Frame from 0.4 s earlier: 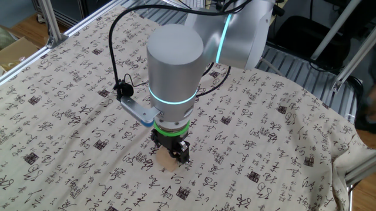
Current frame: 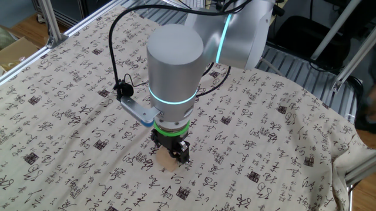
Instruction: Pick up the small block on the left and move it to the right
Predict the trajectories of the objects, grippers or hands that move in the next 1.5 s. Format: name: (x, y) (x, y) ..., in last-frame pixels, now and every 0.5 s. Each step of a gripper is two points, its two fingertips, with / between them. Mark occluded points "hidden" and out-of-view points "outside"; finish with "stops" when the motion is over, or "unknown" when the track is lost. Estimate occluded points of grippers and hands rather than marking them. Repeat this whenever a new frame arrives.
gripper: (180, 162)/(161, 147) (180, 154)/(161, 139) (173, 145)/(154, 130) (163, 136)/(146, 124)

